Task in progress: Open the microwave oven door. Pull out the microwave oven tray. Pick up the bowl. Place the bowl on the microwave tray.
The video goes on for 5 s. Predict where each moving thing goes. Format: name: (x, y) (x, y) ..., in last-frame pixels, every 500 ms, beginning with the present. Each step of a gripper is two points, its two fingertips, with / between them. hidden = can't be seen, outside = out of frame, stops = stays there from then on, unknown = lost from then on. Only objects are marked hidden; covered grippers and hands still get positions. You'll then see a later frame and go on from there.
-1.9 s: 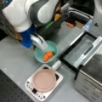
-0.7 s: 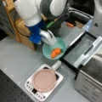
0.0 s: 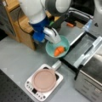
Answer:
teal bowl: (58, 47) (62, 46) (66, 46) (70, 46) (76, 46) (79, 48) (87, 49) (93, 49) (94, 50) (95, 52) (96, 52)
orange toy carrot: (60, 51) (64, 50) (67, 50) (72, 50) (77, 50) (80, 52) (89, 53) (94, 53) (95, 54) (96, 56) hidden
gripper: (51, 42)/(51, 42) (55, 42)/(55, 42) (59, 41)/(59, 41) (63, 41)/(63, 41) (68, 42)/(68, 42) (71, 43)/(71, 43) (78, 44)/(78, 44) (85, 43)/(86, 44) (85, 45)/(85, 45) (87, 47)/(88, 47) (86, 46)/(89, 48)

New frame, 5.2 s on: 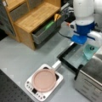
gripper: (84, 46)/(90, 48) (82, 41)/(93, 46) (79, 37)/(89, 41) (69, 40)/(79, 43) (63, 46)/(73, 50) (62, 48)/(72, 51) (61, 49)/(71, 52) (59, 50)/(70, 52) (58, 52)/(68, 54) (58, 55)/(69, 57) (59, 57)/(69, 58)

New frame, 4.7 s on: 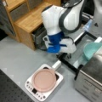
gripper: (59, 56)/(69, 58) (60, 57)/(70, 59) (62, 59)/(72, 60) stops

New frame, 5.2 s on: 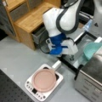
teal bowl: (95, 52) (95, 52) (95, 52) (95, 52) (95, 52) (95, 52) (95, 52) (97, 53) (100, 54) hidden hidden
black-framed glass oven door: (80, 51) (80, 51) (80, 51) (80, 51) (81, 51) (82, 49) (83, 48) (85, 47) (90, 48) (95, 52) (95, 52)
silver oven tray: (91, 54) (91, 54) (91, 54) (91, 54) (91, 54) (91, 54) (91, 54) (92, 55) (95, 57) hidden hidden
gripper: (62, 59)/(72, 60) (62, 59)/(72, 60) (62, 59)/(72, 60) (62, 59)/(72, 60) (63, 58)/(72, 59) (66, 57)/(73, 55) (67, 55)/(73, 53) (70, 55)/(75, 53) (78, 56)/(84, 55) (87, 55)/(93, 55) (75, 48)/(83, 53)

